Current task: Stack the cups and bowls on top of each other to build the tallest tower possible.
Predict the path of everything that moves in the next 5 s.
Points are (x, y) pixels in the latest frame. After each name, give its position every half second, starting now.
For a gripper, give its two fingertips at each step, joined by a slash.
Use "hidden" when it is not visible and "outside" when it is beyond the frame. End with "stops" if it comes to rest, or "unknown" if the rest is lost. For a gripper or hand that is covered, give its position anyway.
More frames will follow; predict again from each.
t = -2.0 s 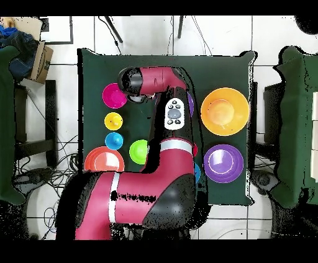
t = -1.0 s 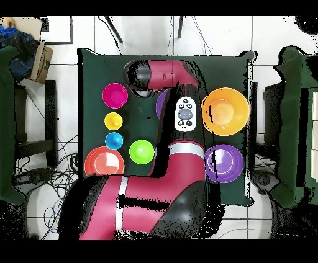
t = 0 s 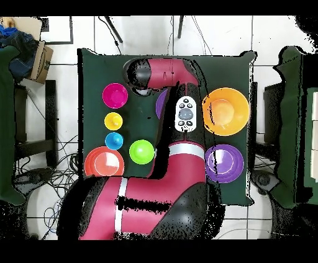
gripper: (151, 81)/(160, 84) (151, 81)/(160, 85) (150, 81)/(159, 85) (149, 81)/(158, 85) (147, 82)/(156, 85) (145, 82)/(154, 86) (145, 82)/(154, 86) (144, 82)/(153, 85) (140, 83)/(149, 86) stops

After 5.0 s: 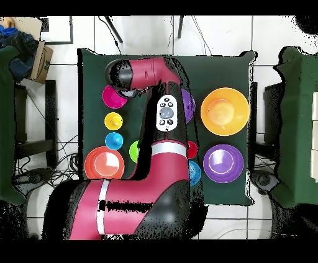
gripper: (139, 83)/(148, 86) (138, 83)/(147, 86) (137, 83)/(146, 86) (137, 83)/(146, 86) (137, 83)/(146, 86) (134, 84)/(143, 86) (131, 84)/(140, 87) (131, 84)/(140, 87) (131, 85)/(140, 87) (131, 86)/(140, 89) (134, 87)/(143, 89)

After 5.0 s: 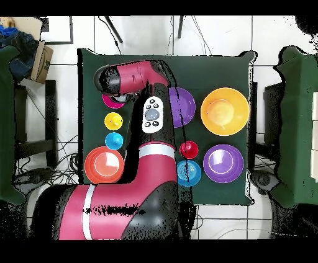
gripper: (134, 87)/(143, 90) (136, 88)/(145, 90) (139, 91)/(147, 93) (141, 92)/(150, 94) (141, 92)/(150, 95) (139, 92)/(148, 95) stops

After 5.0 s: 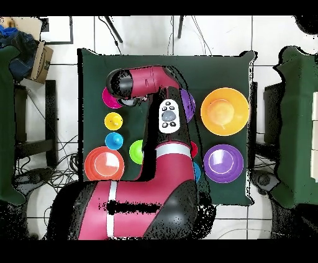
gripper: (138, 92)/(146, 95) (137, 91)/(145, 93) (134, 91)/(143, 93) (134, 91)/(143, 94) (133, 91)/(142, 94) (132, 90)/(141, 93) (131, 89)/(140, 91) (131, 89)/(140, 91) stops

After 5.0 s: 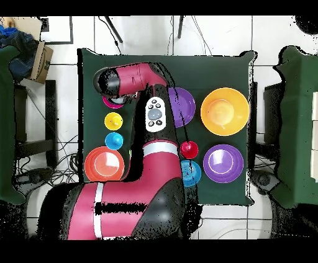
gripper: (129, 89)/(138, 92) (128, 89)/(137, 91) (125, 86)/(134, 88) (123, 87)/(132, 89) (123, 87)/(132, 89) (122, 86)/(131, 88) (122, 85)/(131, 87) (122, 89)/(131, 91) (122, 92)/(131, 94) (122, 95)/(131, 97) (122, 97)/(131, 99)

